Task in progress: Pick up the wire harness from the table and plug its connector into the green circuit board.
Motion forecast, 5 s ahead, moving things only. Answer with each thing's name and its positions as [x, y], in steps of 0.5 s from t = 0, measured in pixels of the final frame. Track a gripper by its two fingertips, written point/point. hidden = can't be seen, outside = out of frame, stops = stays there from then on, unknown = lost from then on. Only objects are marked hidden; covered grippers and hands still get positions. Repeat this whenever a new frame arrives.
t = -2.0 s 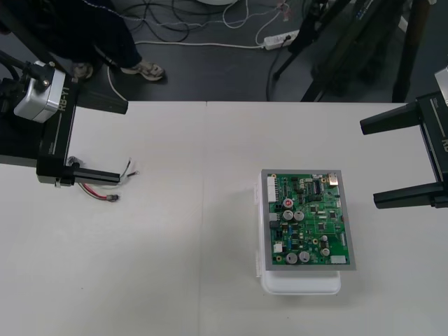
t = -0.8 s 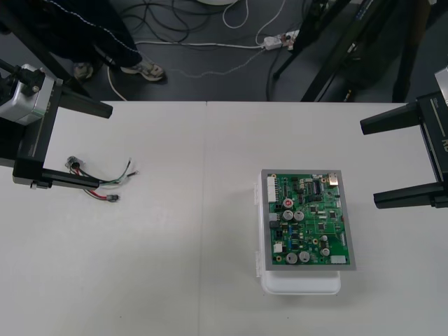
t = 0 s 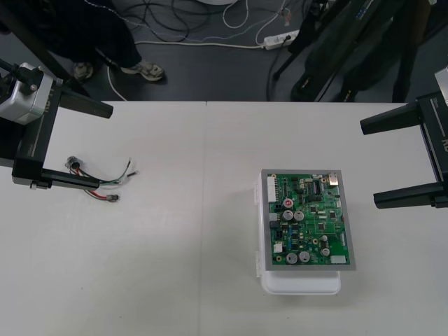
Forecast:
robot's left gripper: [95, 184]/[109, 121] [95, 184]/[109, 120] [94, 184]/[108, 120] [93, 183]/[107, 120] [91, 181]/[103, 120] [80, 171]/[88, 115] [57, 177]/[69, 125] [42, 191]/[62, 145] [41, 181]/[69, 142] [41, 171]/[65, 136] [32, 162]/[60, 133]

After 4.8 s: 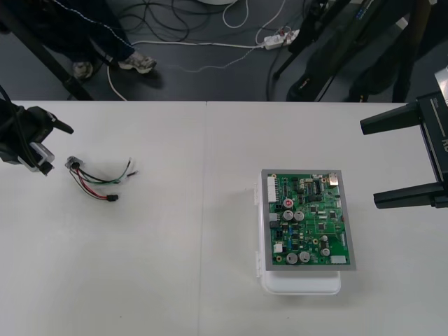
robot's left gripper: [38, 163]/[65, 134] [33, 163]/[63, 137] [42, 173]/[72, 150] [46, 174]/[75, 151] [47, 174]/[76, 151] [53, 178]/[83, 158] [54, 175]/[83, 155] [56, 176]/[85, 156] [58, 178]/[86, 160] [65, 172]/[80, 162] [68, 170]/[78, 163]

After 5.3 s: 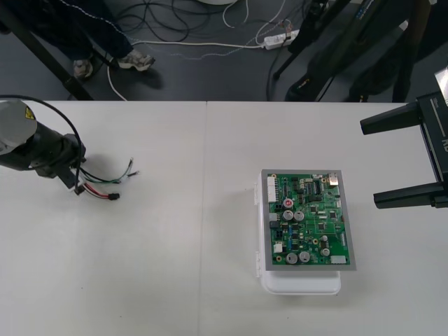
wire harness: [100, 178] [110, 169] [115, 160] [131, 116] [150, 80] [171, 66] [208, 96] [252, 143] [290, 171] [297, 180] [297, 188]
robot's left gripper: [68, 169]/[78, 162] [77, 160]/[87, 152] [82, 154]/[93, 144] [87, 124]/[98, 110] [109, 117]/[120, 102] [125, 121]/[137, 107] [157, 151]/[173, 136] [193, 211]/[212, 196] [233, 247]/[250, 232] [247, 242]/[261, 229] [243, 264]/[261, 250]
robot's right gripper: [373, 194]/[361, 130] [373, 194]/[361, 130] [373, 194]/[361, 130] [373, 194]/[361, 130] [373, 194]/[361, 130] [373, 194]/[361, 130] [373, 194]/[361, 130] [373, 194]/[361, 130] [373, 194]/[361, 130] [385, 190]/[369, 133] [399, 146]/[374, 99]

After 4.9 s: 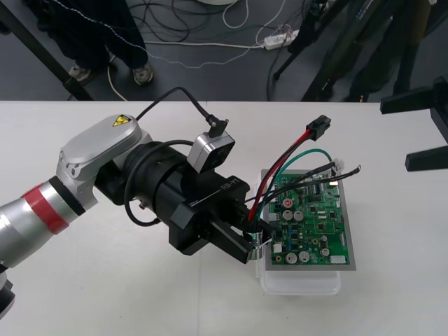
wire harness: [297, 185] [300, 201] [339, 210] [335, 210] [330, 207] stops
robot's left gripper: [245, 259]/[262, 245] [244, 289]/[266, 272] [278, 310]/[302, 291] [274, 309]/[298, 292] [271, 306]/[295, 289] stops
robot's right gripper: [405, 157]/[382, 107] [384, 145]/[348, 94] [384, 147]/[329, 96] [437, 110]/[347, 76] [424, 125]/[327, 91] [418, 156]/[320, 123] [423, 166]/[316, 128] [421, 168]/[314, 130] [421, 167]/[313, 129] [429, 163]/[315, 125] [431, 160]/[315, 122]

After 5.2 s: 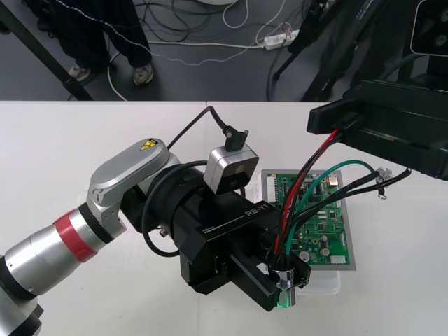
wire harness: [329, 204] [330, 204] [327, 203] [323, 194] [320, 187] [320, 170] [320, 152] [313, 149] [301, 148] [287, 148] [286, 148]
robot's left gripper: [269, 305]/[294, 287] [269, 305]/[294, 287] [269, 305]/[294, 287] [241, 323]/[313, 273] [228, 294]/[286, 244] [172, 220]/[222, 174] [126, 215]/[184, 163] [168, 202]/[203, 145] [194, 172]/[215, 111] [239, 167]/[245, 97] [278, 165]/[269, 92]
robot's right gripper: [423, 157]/[320, 123] [367, 141]/[357, 137] [366, 141]/[355, 137] [364, 142]/[353, 138] [364, 142]/[353, 138] [360, 140]/[351, 136] [349, 106]/[342, 103] [338, 105]/[332, 101] [324, 112]/[321, 105] [309, 117]/[307, 110] [307, 112]/[305, 105]

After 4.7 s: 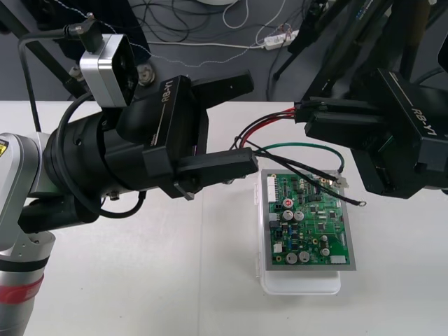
wire harness: [286, 150] [286, 146] [284, 149] [284, 150] [289, 150] [293, 150] [297, 153] [297, 152] [297, 152] [297, 152] [294, 158]
robot's left gripper: [251, 160]/[250, 88] [285, 169]/[275, 97] [273, 173]/[265, 100] [290, 171]/[280, 93] [291, 173]/[281, 96] [295, 173]/[283, 97] [300, 170]/[287, 93] [302, 167]/[288, 91] [307, 167]/[291, 90] [305, 155]/[293, 97] [299, 130]/[297, 117]
robot's right gripper: [308, 118]/[306, 111] [307, 113]/[305, 106] [307, 115]/[305, 108] [303, 123]/[301, 115] [308, 132]/[305, 125] [314, 121]/[311, 113] stops

